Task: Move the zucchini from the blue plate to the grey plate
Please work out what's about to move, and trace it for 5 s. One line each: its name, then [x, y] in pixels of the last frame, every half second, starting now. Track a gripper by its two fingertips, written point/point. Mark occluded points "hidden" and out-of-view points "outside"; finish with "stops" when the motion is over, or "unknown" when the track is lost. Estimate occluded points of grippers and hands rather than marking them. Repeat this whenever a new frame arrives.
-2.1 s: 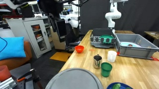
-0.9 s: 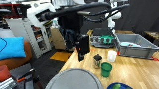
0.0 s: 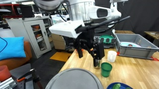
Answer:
black robot gripper: [81, 58]/[96, 67] [84, 67]/[99, 78] [85, 68]/[101, 79] [91, 77]/[108, 86] [95, 84]/[114, 88] [99, 87]/[119, 88] [102, 88]/[122, 88] [103, 88]/[123, 88] [105, 88]/[122, 88] [108, 88]/[120, 88] [110, 88]/[119, 88]

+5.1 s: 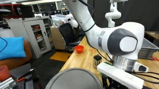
green zucchini: hidden hidden [115, 87] [100, 83] [83, 78] [63, 78] [52, 79] [51, 81] [56, 83] [65, 85] [67, 85]
black robot gripper: [111, 88]/[118, 88] [111, 88]/[119, 88] [110, 88]/[119, 88] [95, 85]/[103, 87] [77, 79]/[84, 84] [60, 77]/[66, 82] [51, 76]/[57, 82] [50, 76]/[57, 82] [52, 75]/[60, 84] [54, 72]/[63, 84] [55, 70]/[64, 83]

